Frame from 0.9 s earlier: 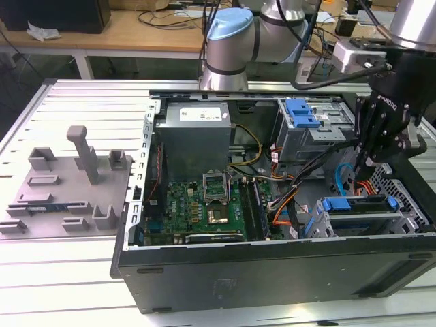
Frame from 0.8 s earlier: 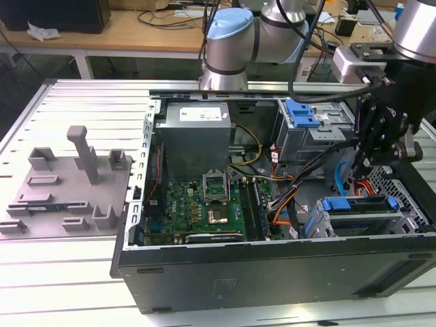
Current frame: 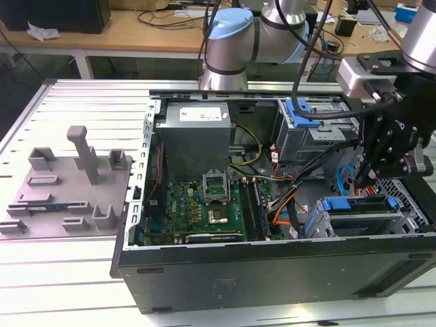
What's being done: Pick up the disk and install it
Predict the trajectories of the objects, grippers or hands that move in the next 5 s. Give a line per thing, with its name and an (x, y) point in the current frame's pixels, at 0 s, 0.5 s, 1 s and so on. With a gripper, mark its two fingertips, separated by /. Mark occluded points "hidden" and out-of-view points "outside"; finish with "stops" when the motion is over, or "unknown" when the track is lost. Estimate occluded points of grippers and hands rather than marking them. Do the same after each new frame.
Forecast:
gripper: (364, 179)/(366, 183) (365, 182)/(367, 185) (366, 183)/(368, 187) (366, 184)/(368, 187) (367, 186)/(369, 189) (367, 186)/(369, 190) (367, 186)/(369, 190) (367, 187)/(369, 191) (367, 188)/(369, 192) stops

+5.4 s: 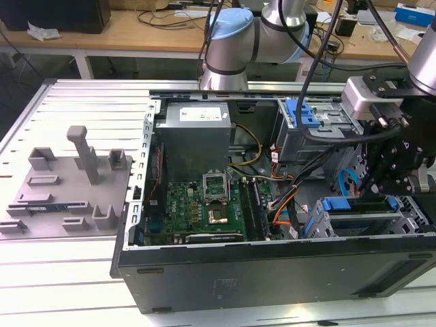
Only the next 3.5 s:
gripper: (366, 192)/(368, 195) (365, 192)/(367, 195) (365, 192)/(367, 195) (366, 191)/(368, 195) (365, 193)/(367, 196) (364, 195)/(366, 198) (368, 188)/(371, 194) (374, 179)/(379, 187)

